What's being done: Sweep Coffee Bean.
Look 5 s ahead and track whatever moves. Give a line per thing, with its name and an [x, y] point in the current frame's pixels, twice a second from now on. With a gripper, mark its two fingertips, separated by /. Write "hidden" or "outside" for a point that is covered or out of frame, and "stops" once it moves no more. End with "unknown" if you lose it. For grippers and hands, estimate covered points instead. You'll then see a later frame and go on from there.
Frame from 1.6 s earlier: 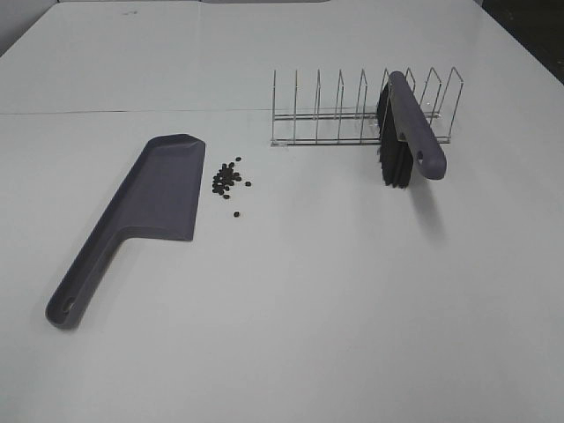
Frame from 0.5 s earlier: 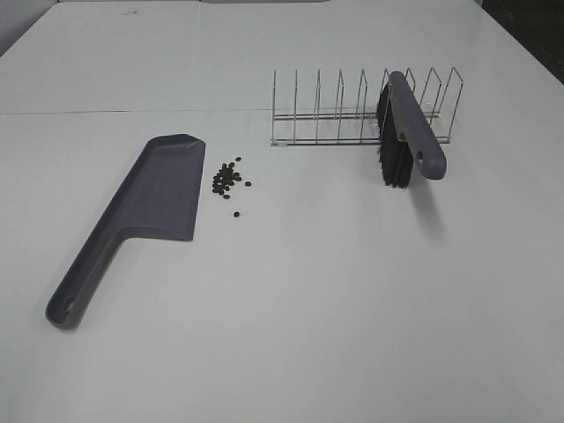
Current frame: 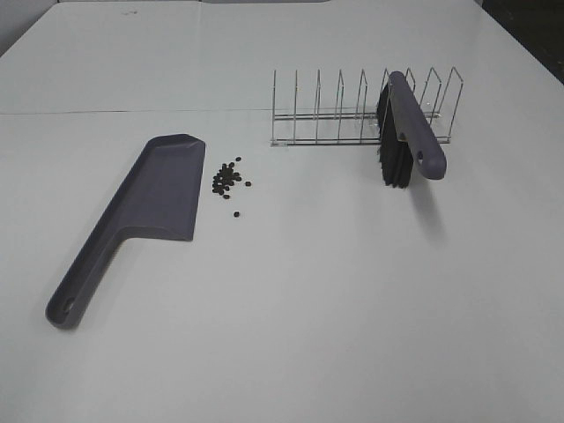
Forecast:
left gripper: outside outside outside outside outside outside outside outside [5, 225]/[59, 222] [44, 281]/[108, 277] [52, 276]/[105, 273]

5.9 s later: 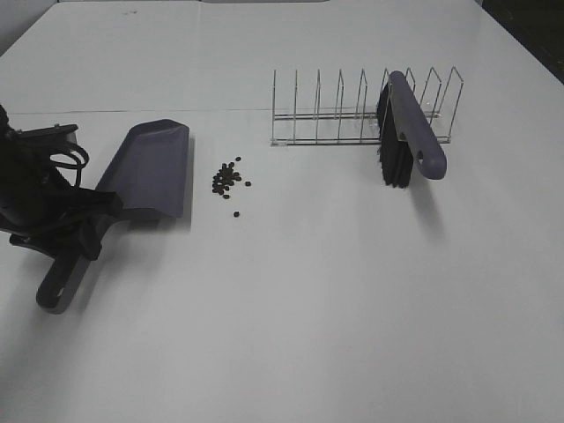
purple-gray dustpan: [126, 197] [126, 198] [127, 198] [127, 199] [127, 199] [128, 200] [128, 199] [126, 193] [136, 203] [149, 217] [160, 217]
purple-gray brush with black bristles: [407, 132] [407, 132] [407, 132] [407, 132] [407, 132] [408, 133] [416, 123] [442, 43] [424, 59] [394, 99] [354, 153]
left gripper: [62, 258]/[94, 259] [62, 258]/[94, 259] [62, 258]/[94, 259] [62, 258]/[94, 259] [62, 258]/[94, 259] [62, 258]/[94, 259] [61, 258]/[94, 258] [59, 253]/[93, 253] [69, 264]/[102, 265] [83, 278]/[115, 281] [93, 278]/[125, 281]
right gripper: outside outside outside outside [381, 98]/[420, 95] [389, 119]/[421, 117] [395, 125]/[421, 121] outside outside [360, 95]/[397, 87] [322, 145]/[356, 138]

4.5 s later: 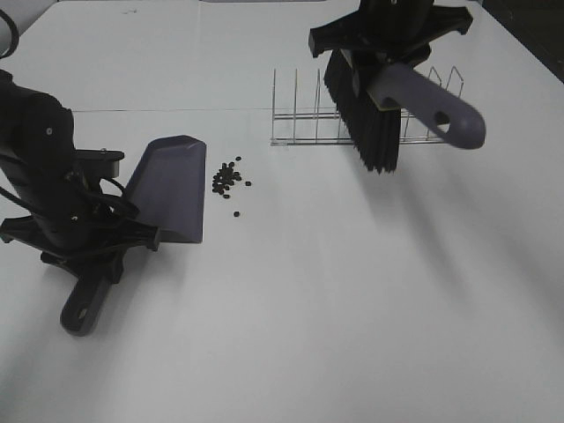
purple-gray brush with black bristles: [392, 102] [348, 156] [267, 207] [224, 173] [281, 116] [300, 185] [218, 198] [258, 110] [393, 48] [433, 142] [428, 175]
dark coffee beans: [227, 180] [227, 180] hidden [153, 201] stops
right gripper: [360, 95]/[397, 87] [317, 148]/[350, 141] [236, 198]/[265, 191] [195, 165]/[224, 156] [248, 110]/[279, 100] [272, 180]/[299, 172] [191, 183]/[219, 175] [220, 105]/[251, 97] outside [416, 150]/[448, 143] [402, 167]/[431, 161]

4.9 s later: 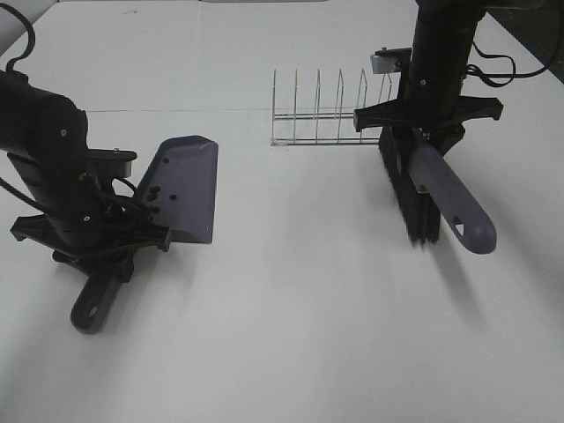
purple-gray dustpan: [160, 217] [160, 217] [160, 217] [160, 217] [160, 217] [160, 217] [160, 218] [158, 220] [178, 217] [207, 219] [206, 223]
purple-gray brush with black bristles: [430, 178] [419, 158] [438, 156] [426, 148] [415, 142] [413, 138] [399, 135] stops
dark coffee beans: [153, 201] [153, 201] [153, 201] [153, 201] [153, 201] [153, 201] [153, 202] [151, 205] [170, 206] [198, 210] [196, 218]
left gripper: [93, 278]/[125, 281] [93, 278]/[125, 281] [93, 278]/[125, 281] [93, 278]/[125, 281] [93, 278]/[125, 281] [93, 278]/[125, 281] [93, 278]/[125, 282] [91, 281]/[123, 285] [112, 275]/[146, 279] [140, 275]/[181, 278] [121, 259]/[182, 265]
right gripper: [404, 169]/[433, 164] [395, 151]/[424, 146] [417, 148]/[446, 144] [407, 140]/[435, 135] [396, 132]/[425, 128] [394, 123]/[426, 121] [383, 99]/[438, 96] [386, 29]/[449, 31] [382, 35]/[451, 35] [389, 87]/[463, 82] [432, 112]/[505, 108]

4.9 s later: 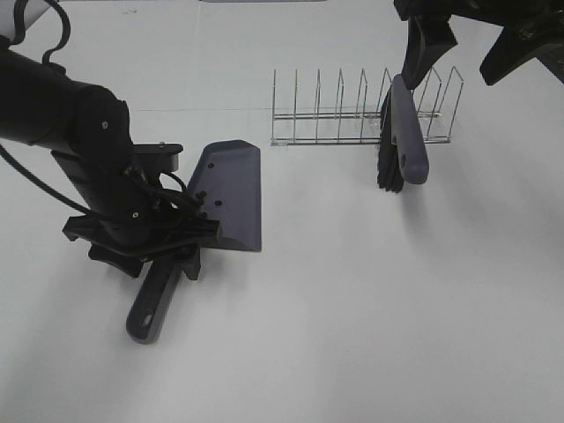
left gripper: [135, 277]/[194, 279] [84, 208]/[150, 224] outside outside outside outside outside outside outside outside outside
right gripper: [410, 89]/[488, 85] [493, 176]/[551, 172] outside outside outside outside outside outside outside outside outside

